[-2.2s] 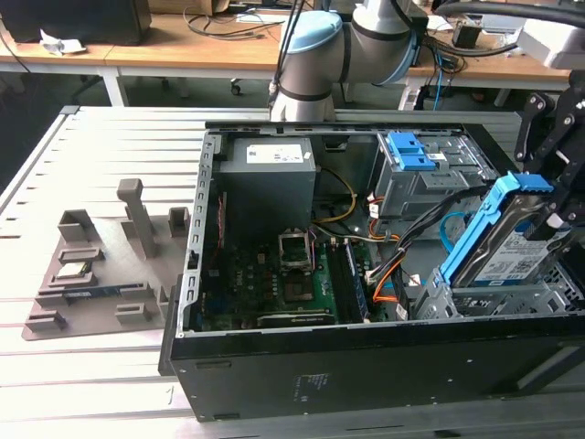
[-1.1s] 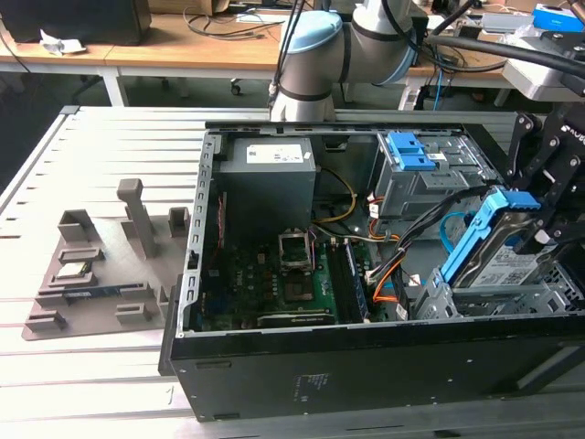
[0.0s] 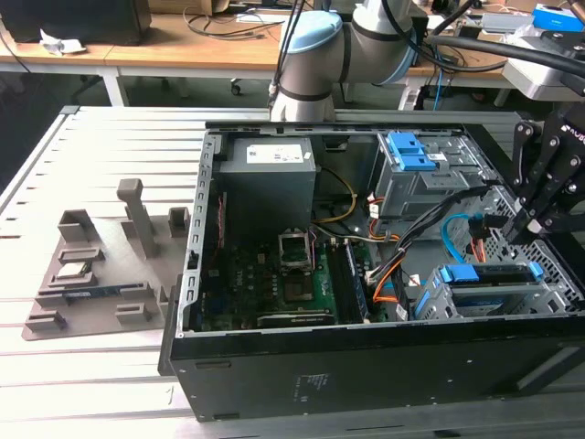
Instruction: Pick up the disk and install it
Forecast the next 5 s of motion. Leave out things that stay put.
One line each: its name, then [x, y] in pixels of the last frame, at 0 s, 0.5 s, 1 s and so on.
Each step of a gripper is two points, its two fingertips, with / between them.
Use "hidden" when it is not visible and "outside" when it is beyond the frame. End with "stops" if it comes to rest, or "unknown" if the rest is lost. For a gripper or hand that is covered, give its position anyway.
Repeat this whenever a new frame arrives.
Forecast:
black two-finger gripper: [515, 241]/[506, 232] [515, 241]/[506, 232] [514, 238]/[506, 229] [513, 228]/[506, 219] [494, 226]/[487, 218] [498, 226]/[487, 213] [499, 226]/[486, 212] [493, 225]/[485, 215] [492, 228]/[485, 220] [496, 236]/[490, 227] [501, 243]/[495, 235]

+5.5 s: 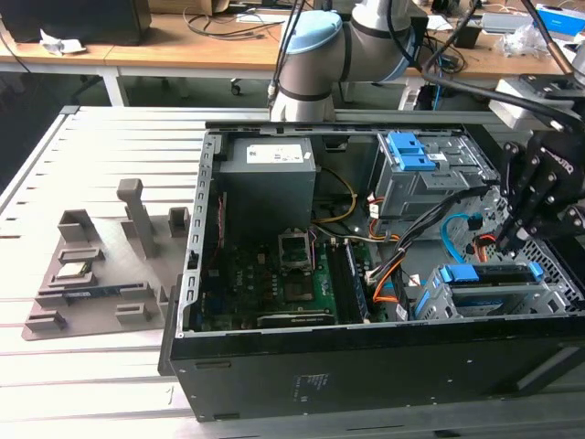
red and orange power cable with black plug: [488, 244] [490, 247] [493, 249] [495, 252] stops
black two-finger gripper: [505, 251]/[499, 242] [507, 255]/[501, 247] [509, 259]/[502, 251] [510, 264]/[504, 255] [511, 266]/[505, 258] [511, 267]/[505, 259] [512, 268]/[505, 260] [512, 269]/[505, 261] [511, 271]/[505, 263] [518, 259]/[508, 247] [523, 245]/[513, 233]

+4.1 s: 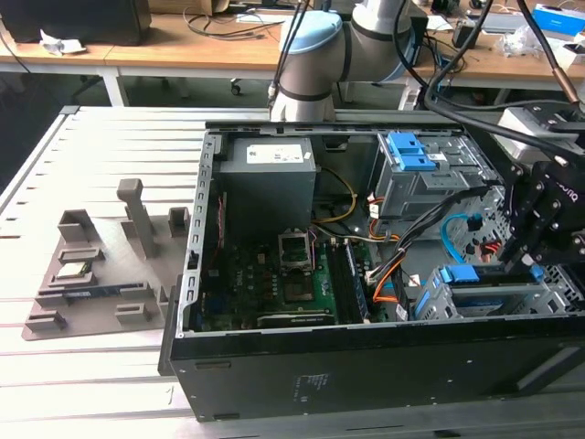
black two-finger gripper: [511, 272]/[505, 263] [519, 256]/[509, 243] [524, 243]/[514, 232] [526, 240]/[516, 229] [527, 241]/[515, 227] [529, 244]/[512, 222] [500, 238]/[485, 216] [475, 232]/[464, 213] [472, 231]/[464, 219] [473, 242]/[467, 233] [477, 254]/[471, 247]

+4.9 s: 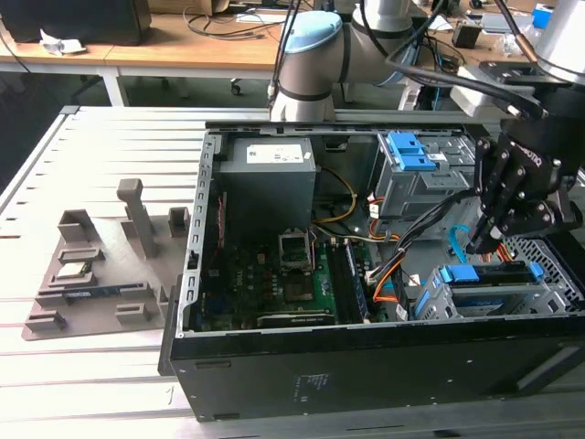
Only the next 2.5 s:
blue SATA data cable: [461, 241] [465, 242] [469, 244] stops
black two-finger gripper: [475, 253]/[469, 246] [484, 259]/[477, 251] [492, 265]/[486, 257] [495, 269]/[489, 260] [496, 272]/[489, 263] [497, 274]/[488, 261]

